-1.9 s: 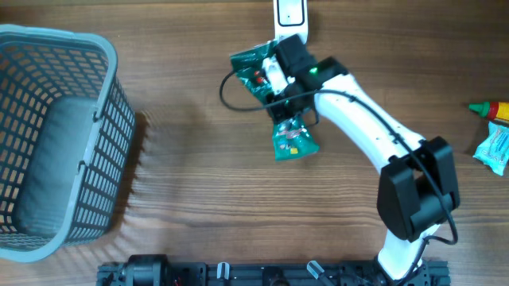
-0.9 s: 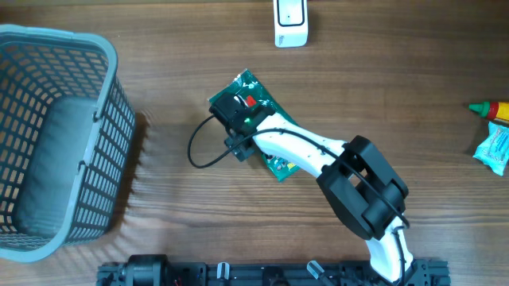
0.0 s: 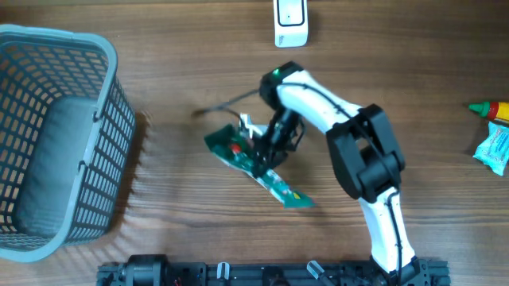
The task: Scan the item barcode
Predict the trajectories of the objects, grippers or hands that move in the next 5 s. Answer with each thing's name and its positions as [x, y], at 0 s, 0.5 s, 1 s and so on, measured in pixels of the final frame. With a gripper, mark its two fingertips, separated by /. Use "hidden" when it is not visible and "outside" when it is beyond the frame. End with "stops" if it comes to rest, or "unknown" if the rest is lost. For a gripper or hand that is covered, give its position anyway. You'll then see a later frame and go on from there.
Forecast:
green glove pouch: [255, 164] [232, 133] [236, 132] [243, 122] [236, 118] [215, 138] [251, 142] [260, 138] [258, 94] [235, 89] [240, 75]
robot's right gripper: [255, 175]/[255, 175] [225, 132]/[225, 133] [230, 126]/[231, 128] [235, 123]/[235, 124] [237, 116]/[236, 116] [210, 148]/[210, 148] [252, 143]/[252, 143] [260, 137]/[261, 137] [260, 102]/[260, 101] [216, 95]/[216, 95] [243, 86]/[243, 85]

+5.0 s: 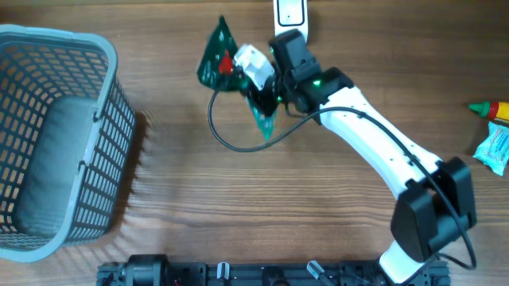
green glove pouch: [240, 75] [254, 11] [259, 2] [413, 27] [477, 65] [486, 91] stops
yellow and red bottle with green cap: [495, 110] [495, 110] [495, 110] [495, 110] [495, 116] [499, 135] stops
light blue packet: [495, 148] [495, 148] [495, 148] [495, 148] [495, 148] hidden [503, 172] stops
robot's right gripper: [243, 86]/[243, 85] [262, 21]/[263, 20] [261, 19]/[261, 18] [427, 15]/[428, 14] [477, 75]/[482, 77] [486, 28]/outside [475, 21]/outside [414, 153]/[479, 135] [360, 147]/[410, 119] [354, 150]/[391, 141] [348, 153]/[387, 144]

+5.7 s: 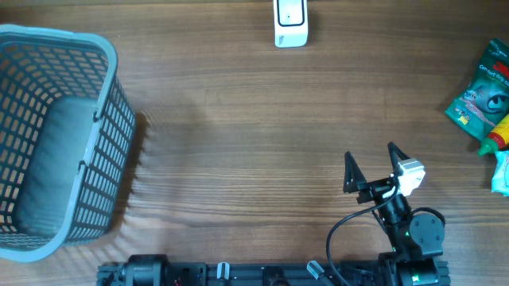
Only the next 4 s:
robot's left gripper: [116, 270]/outside [134, 216]/[187, 242] [162, 180]/[203, 207] [155, 146]/[198, 162] [132, 152]/[173, 150] stops

